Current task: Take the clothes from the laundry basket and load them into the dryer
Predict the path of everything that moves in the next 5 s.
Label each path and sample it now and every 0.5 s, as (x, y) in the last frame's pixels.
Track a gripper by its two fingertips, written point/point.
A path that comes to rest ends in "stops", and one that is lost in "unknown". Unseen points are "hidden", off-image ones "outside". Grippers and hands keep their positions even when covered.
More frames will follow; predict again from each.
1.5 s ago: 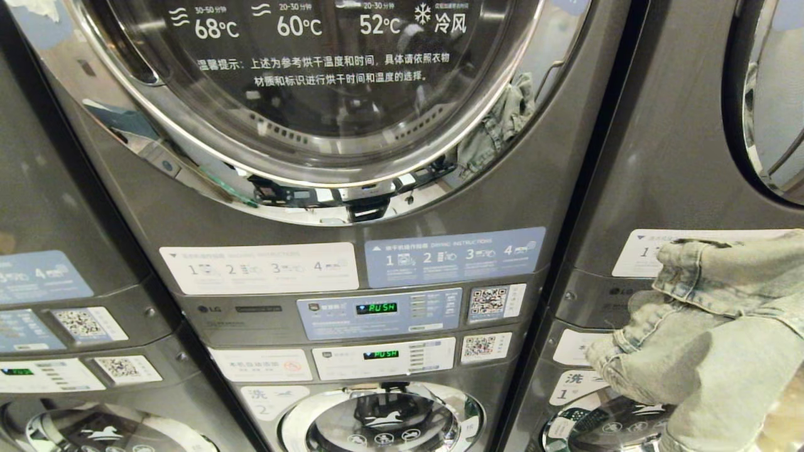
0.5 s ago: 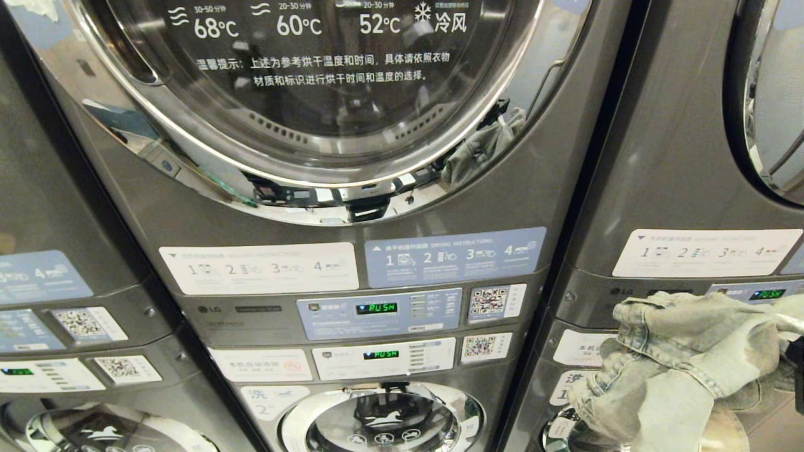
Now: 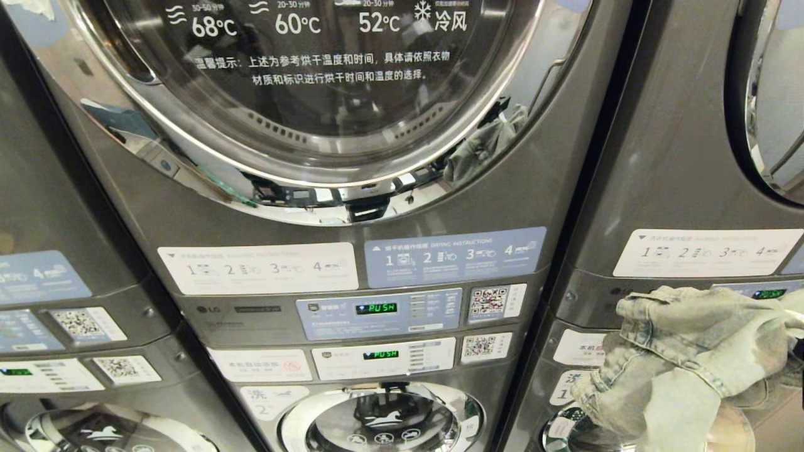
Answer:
light denim jeans: (681, 363) (681, 369) (682, 374) (685, 379) (688, 385) (691, 390) stops
robot's left gripper: outside outside (43, 82)/(48, 84) (59, 137)/(63, 138) (21, 280)/(26, 282) outside/(1, 303) (24, 201)/(29, 203) outside outside outside outside
robot's right gripper: (753, 313)/(759, 310) (748, 319)/(754, 316) (745, 328)/(751, 325) (747, 331)/(753, 328) (751, 361)/(757, 358) (751, 362)/(757, 358) (750, 364)/(756, 360) (757, 354)/(764, 351) (757, 354)/(763, 352) (755, 358)/(761, 355) (752, 361)/(758, 359)

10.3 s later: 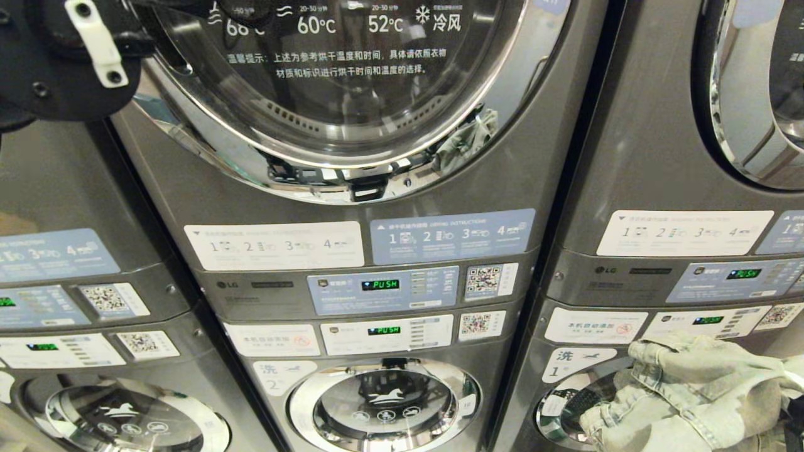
round dryer door with chrome rim: (325, 75) (325, 75) (316, 79) (304, 83) (286, 90) (274, 96) stops
robot's right gripper: (758, 372)/(764, 369) (756, 371)/(763, 369) (755, 374)/(761, 372) (753, 381)/(760, 379) (752, 387)/(759, 384) (750, 393)/(756, 390) (748, 396)/(754, 393) (747, 393)/(753, 390) (744, 391)/(750, 389) (749, 383)/(755, 380) (755, 391)/(762, 388)

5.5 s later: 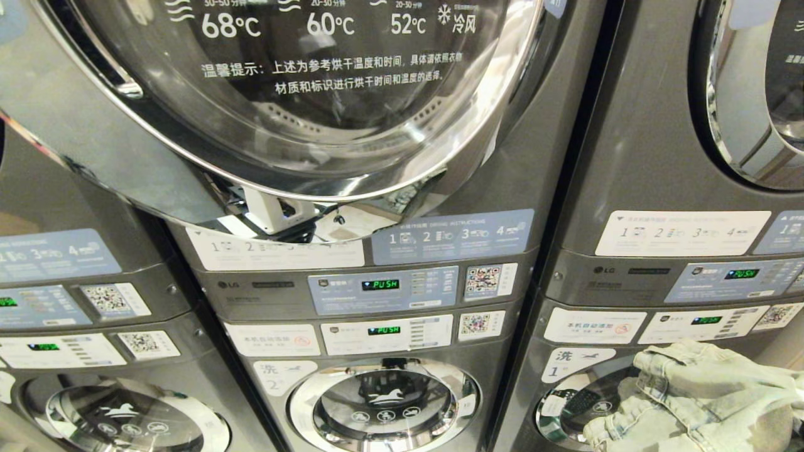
robot's right gripper: (768, 389)/(775, 387) (771, 388)/(778, 385) (766, 401)/(772, 398) (766, 403)/(773, 400) (766, 405)/(773, 402) (765, 410)/(772, 408) (768, 412)/(775, 409) (770, 422)/(777, 420) (773, 421)/(780, 418) (778, 420)/(785, 418) (780, 420)/(788, 418)

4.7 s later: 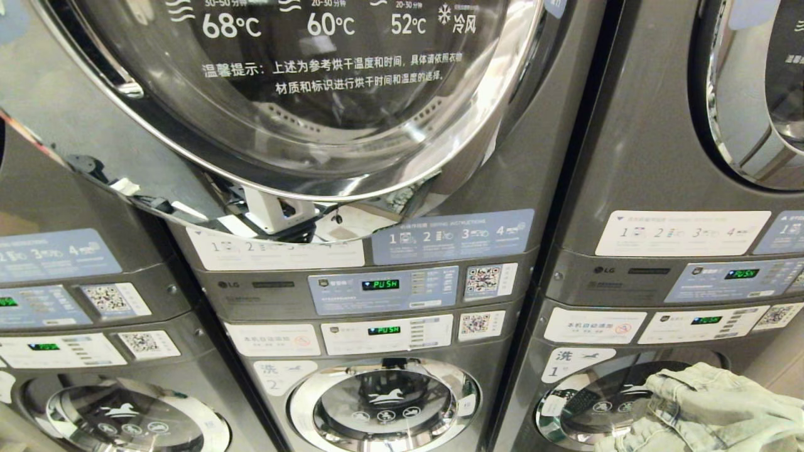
round dryer door with chrome rim: (271, 98) (271, 98) (271, 98) (271, 98) (271, 98) (271, 99) (267, 122) (259, 164) (251, 197) (253, 167) (254, 148)
robot's left gripper: outside outside outside outside outside (7, 135)/(98, 93) (73, 119)/(151, 73) (110, 111)/(191, 66) (99, 127)/(166, 80) (88, 129)/(152, 81) (91, 141)/(156, 99)

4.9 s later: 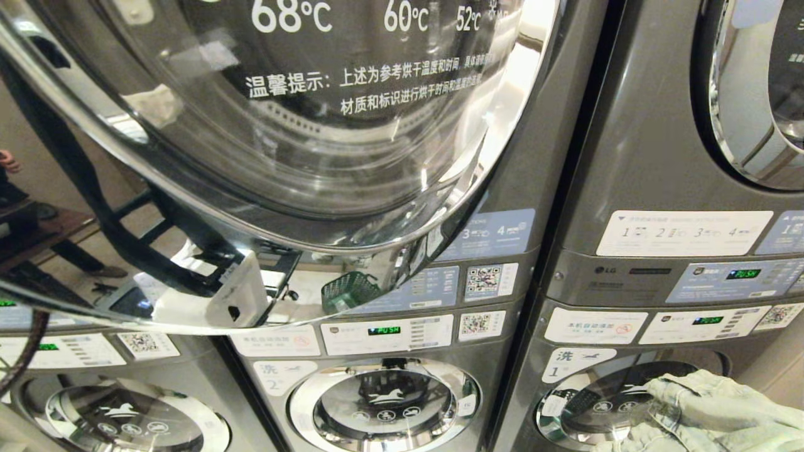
round dryer door with chrome rim: (254, 146) (254, 153) (254, 154) (254, 150) (279, 123) (291, 109) (297, 114) (523, 138) (665, 166) (678, 149) (675, 135)
robot's left gripper: (89, 134)/(153, 87) (101, 174)/(179, 158) (66, 196)/(146, 190) (36, 190)/(107, 179) (40, 203)/(111, 199) (57, 191)/(142, 178) (127, 110)/(203, 92) (180, 166)/(246, 227) (184, 199)/(250, 278) (161, 210)/(229, 285) (94, 23)/(176, 20)
robot's right gripper: (784, 429)/(791, 427) (783, 430)/(791, 429) (786, 429)/(793, 428) (785, 430)/(793, 428) (786, 430)/(794, 429) (786, 430)/(794, 429) (791, 430)/(798, 429) (791, 435)/(799, 434) (792, 434)/(800, 433) (791, 435)/(798, 434) (762, 396)/(768, 394)

